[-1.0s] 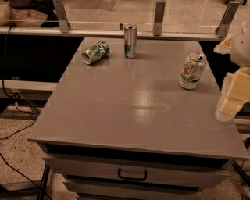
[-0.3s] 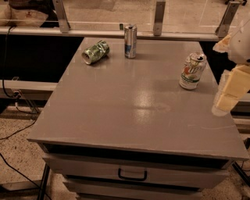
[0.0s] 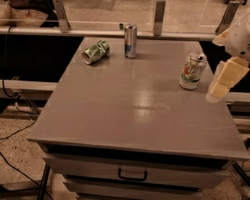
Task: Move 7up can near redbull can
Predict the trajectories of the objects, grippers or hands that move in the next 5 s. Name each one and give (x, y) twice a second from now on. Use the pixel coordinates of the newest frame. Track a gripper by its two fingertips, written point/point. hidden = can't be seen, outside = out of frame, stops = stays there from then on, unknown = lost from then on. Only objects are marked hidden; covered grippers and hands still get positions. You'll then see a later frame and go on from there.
white 7up can: (193, 71) (193, 71) (193, 71) (193, 69) (190, 64) (188, 58) (185, 46) (173, 40) (162, 39) (157, 42) (152, 43)
robot gripper: (211, 99)/(211, 87) (200, 80)/(202, 69) (192, 71)/(195, 61) (186, 69)/(189, 61) (184, 66)/(186, 59) (181, 60)/(184, 53) (179, 48)/(181, 41) (166, 43)/(169, 36) (156, 41)/(159, 35) (151, 44)/(153, 38) (146, 45)/(148, 39)

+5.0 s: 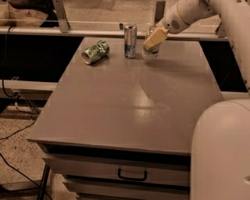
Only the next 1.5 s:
white 7up can: (152, 43) (148, 48) stops
robot gripper: (146, 45)/(148, 39) (139, 53)/(142, 44) (142, 56)/(144, 44) (146, 57)/(147, 44)

